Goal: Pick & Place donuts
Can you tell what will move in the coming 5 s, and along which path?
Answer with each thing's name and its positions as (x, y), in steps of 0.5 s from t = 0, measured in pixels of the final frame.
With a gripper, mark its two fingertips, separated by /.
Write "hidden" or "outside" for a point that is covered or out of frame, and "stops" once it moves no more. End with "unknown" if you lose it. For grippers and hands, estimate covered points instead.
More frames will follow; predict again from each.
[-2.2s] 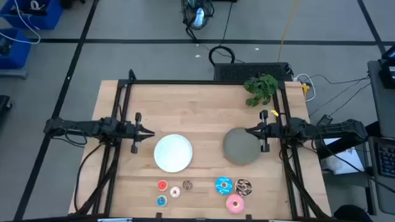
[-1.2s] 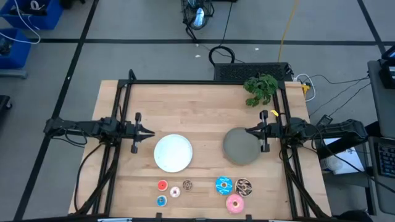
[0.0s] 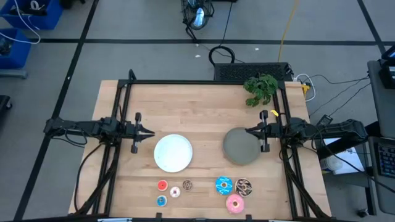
robot's left gripper: (156, 134)/(156, 135) (156, 134)/(156, 135) (156, 134)/(156, 135) (156, 134)/(156, 135) (156, 134)/(156, 135) (156, 134)/(156, 135) (156, 134)/(156, 135) (156, 133)/(155, 134) (154, 130)/(154, 131) (153, 117)/(153, 118) (158, 125)/(158, 126)

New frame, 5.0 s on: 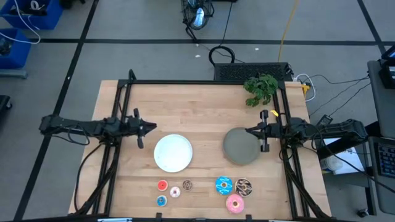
robot's left gripper: (158, 125)/(158, 126) (158, 122)/(158, 123) (153, 110)/(154, 111) (154, 128)/(154, 128) (160, 162)/(160, 162) (162, 179)/(162, 179) (160, 180)/(160, 181) (160, 177)/(160, 183) (159, 175)/(160, 188) (161, 174)/(164, 186) (159, 176)/(163, 187)

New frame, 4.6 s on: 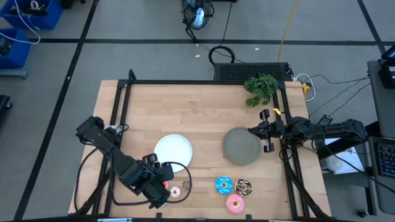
robot's left gripper: (162, 173)/(164, 186) (157, 175)/(162, 186) (158, 177)/(160, 189) (160, 180)/(160, 192) (161, 181)/(161, 193) (161, 180)/(161, 191) (160, 178)/(162, 188) (162, 177)/(164, 190) stops

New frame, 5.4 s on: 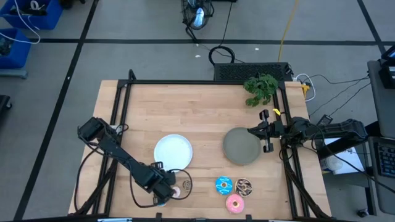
robot's left gripper: (163, 180)/(164, 190) (166, 181)/(165, 193) (164, 169)/(162, 181) (166, 162)/(165, 175) (172, 149)/(172, 161) (175, 133)/(175, 144) (179, 139)/(179, 149) (177, 140)/(177, 148) (177, 138)/(177, 147) (177, 139)/(176, 148) (174, 139)/(173, 148)

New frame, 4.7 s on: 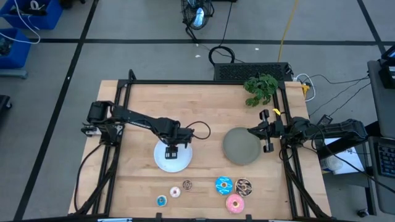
robot's left gripper: (174, 139)/(174, 148) (174, 139)/(174, 148) (174, 138)/(174, 150) (173, 135)/(173, 149) (168, 152)/(169, 162) (163, 168)/(163, 170) (166, 180)/(166, 180) (164, 186)/(164, 186) (169, 202)/(169, 202) (165, 208)/(165, 209) (166, 196)/(166, 202)

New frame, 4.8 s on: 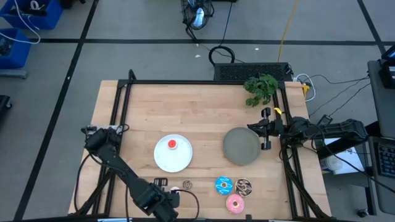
robot's left gripper: (165, 203)/(165, 205) (165, 196)/(164, 208) (164, 195)/(162, 212) (157, 187)/(155, 202) (157, 186)/(156, 202) (162, 193)/(161, 209) (163, 193)/(163, 208) (164, 194)/(164, 209) (163, 196)/(163, 207) (163, 198)/(163, 205) (170, 193)/(169, 203)

